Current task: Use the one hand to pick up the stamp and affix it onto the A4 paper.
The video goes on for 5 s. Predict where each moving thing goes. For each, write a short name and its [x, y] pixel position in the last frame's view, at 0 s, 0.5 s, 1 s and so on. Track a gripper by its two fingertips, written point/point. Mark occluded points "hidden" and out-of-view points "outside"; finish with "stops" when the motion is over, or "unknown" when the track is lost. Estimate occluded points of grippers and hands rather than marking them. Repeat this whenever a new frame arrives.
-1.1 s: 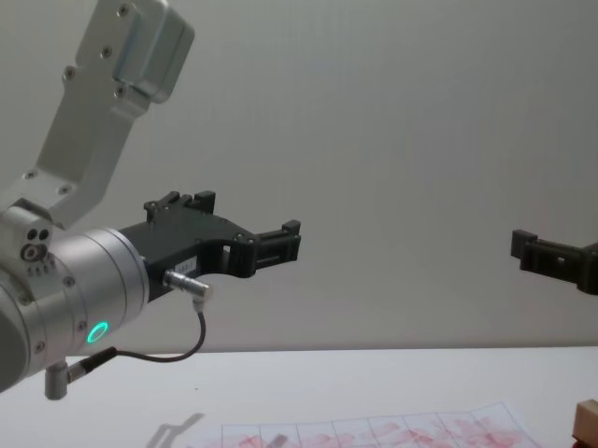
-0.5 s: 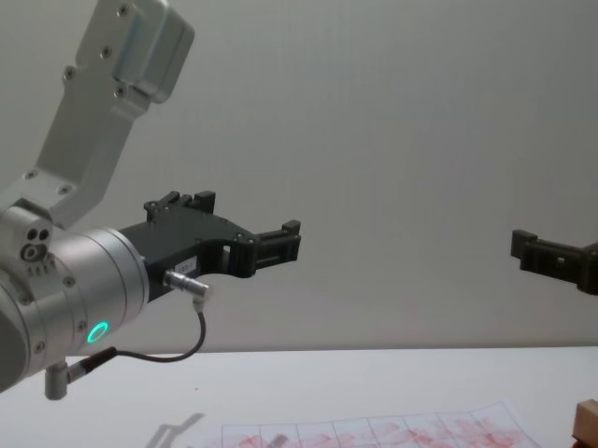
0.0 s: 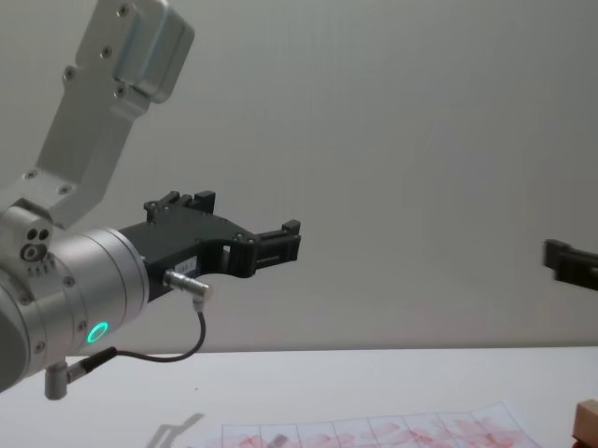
wooden stamp: [590, 425] [590, 425] [590, 425] [590, 425] [589, 425] [588, 425] [579, 415] [543, 379] [477, 399] [425, 414] hidden
right gripper: [549, 253]/[596, 243] outside outside outside [578, 425]/[596, 411] [583, 425]/[596, 411] [578, 410]/[591, 399] [535, 370]/[553, 358] [472, 389]/[490, 377] [422, 410]/[440, 399] [421, 437]/[446, 433]

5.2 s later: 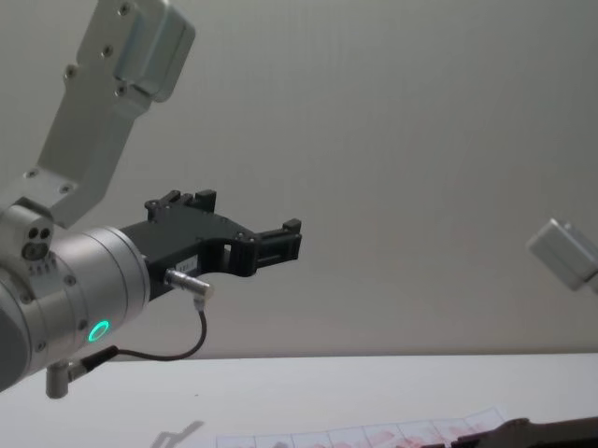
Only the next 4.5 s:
wooden stamp: hidden [415, 439] [415, 343] [466, 278] [546, 304] [588, 371] [590, 396] [591, 416] [591, 427] [591, 427]
gridded paper with red marks: [375, 439] [364, 429] stops
right gripper: [420, 446]/[448, 446] [420, 446]/[454, 439] [408, 356]/[452, 339] [458, 292]/[507, 281] [537, 320]/[588, 310] [589, 387]/[596, 377] [593, 411]/[596, 400] [588, 427]/[596, 416] [577, 436]/[596, 423] [573, 437]/[596, 424]

